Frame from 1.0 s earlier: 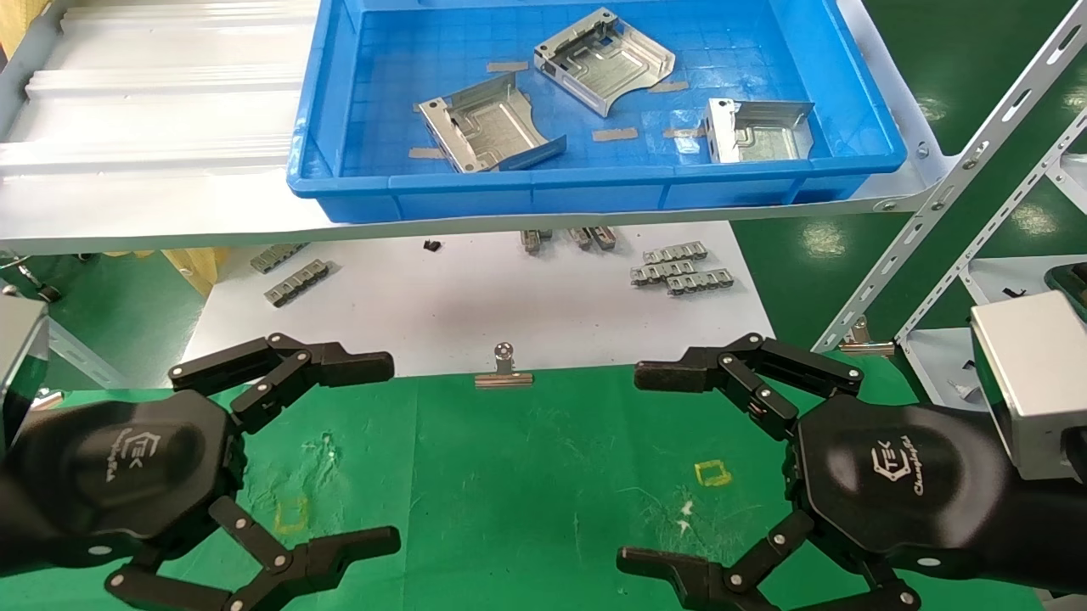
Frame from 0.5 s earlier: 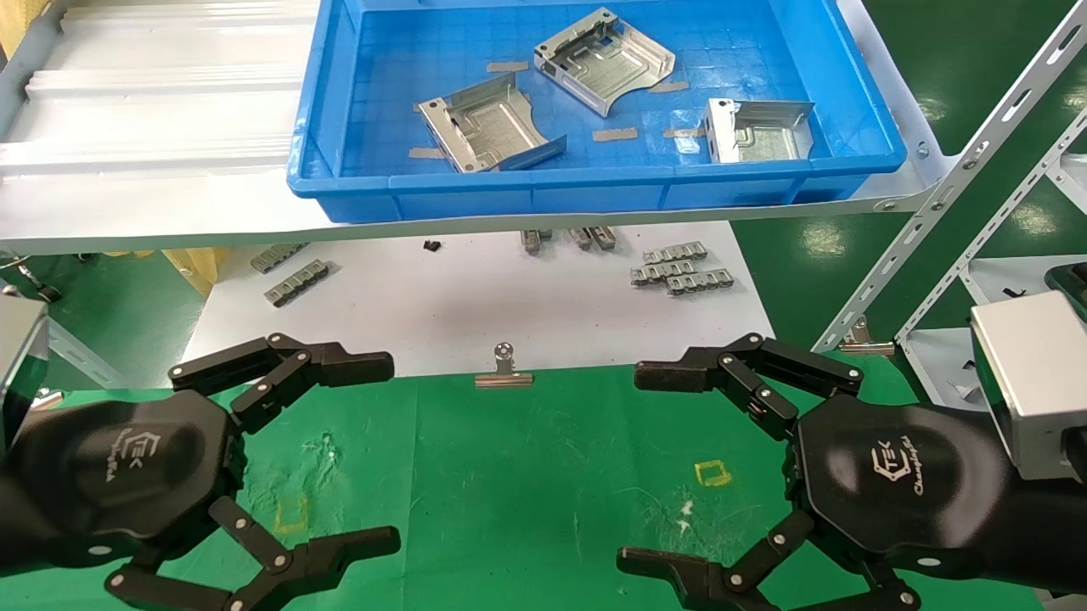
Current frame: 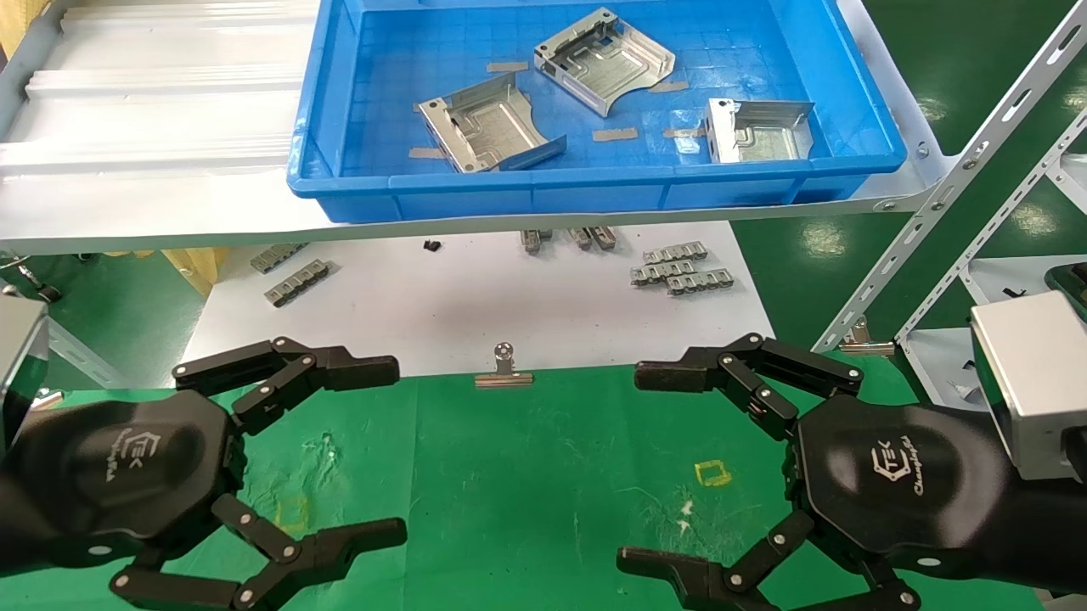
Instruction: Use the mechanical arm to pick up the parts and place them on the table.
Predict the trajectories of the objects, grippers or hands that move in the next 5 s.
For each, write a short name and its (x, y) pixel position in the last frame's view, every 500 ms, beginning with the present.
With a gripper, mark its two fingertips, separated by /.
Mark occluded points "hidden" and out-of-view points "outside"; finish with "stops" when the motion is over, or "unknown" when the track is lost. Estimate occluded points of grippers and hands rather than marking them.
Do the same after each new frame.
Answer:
silver sheet-metal bracket: (603, 61) (603, 61) (603, 61) (603, 61) (601, 60) (600, 58) (614, 89) (649, 167) (684, 245) (710, 403) (726, 479)
robot's left gripper: (398, 528)/(401, 375) (413, 502)/(414, 392) (426, 465)/(426, 422) (428, 447)/(428, 437) (428, 446)/(428, 438) (428, 446)/(428, 438) (428, 446)/(428, 438) (428, 446)/(428, 438) (428, 450)/(427, 435) (424, 472)/(424, 415) (409, 511)/(410, 386)
robot's right gripper: (640, 580)/(643, 425) (602, 371)/(631, 275) (560, 111)/(615, 69) (552, 104)/(605, 62) (548, 98)/(593, 71) (551, 99)/(574, 86) (562, 81)/(567, 77) (570, 21)/(574, 18) (633, 238)/(634, 233) (711, 503)/(710, 498) (736, 554)/(734, 550)

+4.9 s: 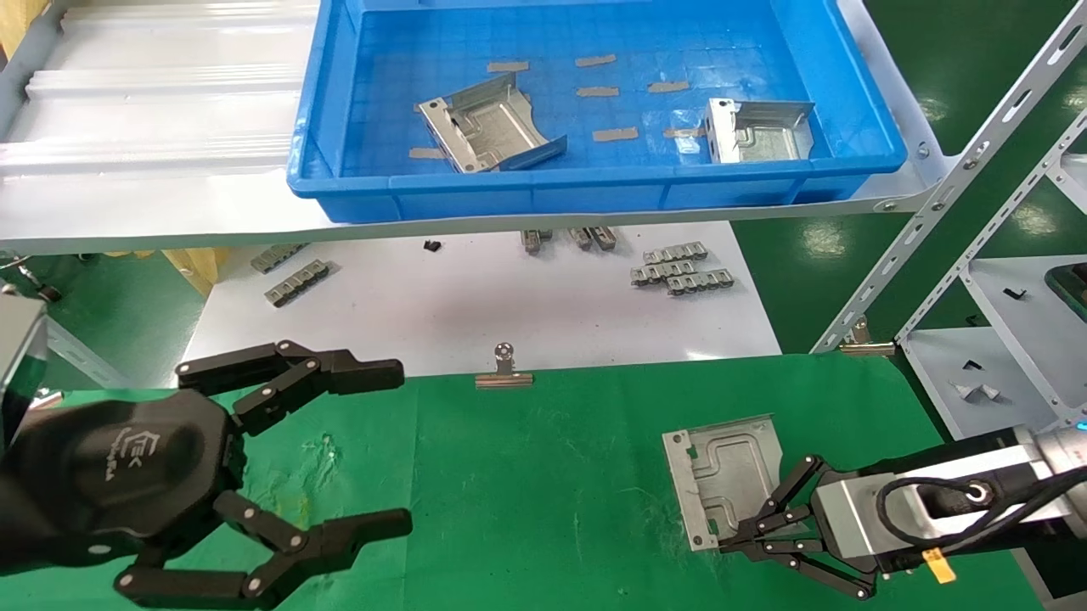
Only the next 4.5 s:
silver sheet-metal bracket: (725, 482) (729, 465) (708, 470) (696, 451) stops
robot's left gripper: (413, 503)/(414, 391) (397, 529)/(401, 375) stops
robot's right gripper: (734, 556)/(733, 551) (728, 537)/(727, 532) (716, 519)/(714, 512) (702, 450)/(699, 421) (678, 385)/(689, 330) (682, 395)/(695, 326) (657, 417)/(669, 340) (637, 445)/(647, 356) (633, 486)/(641, 377) (639, 557)/(643, 414)

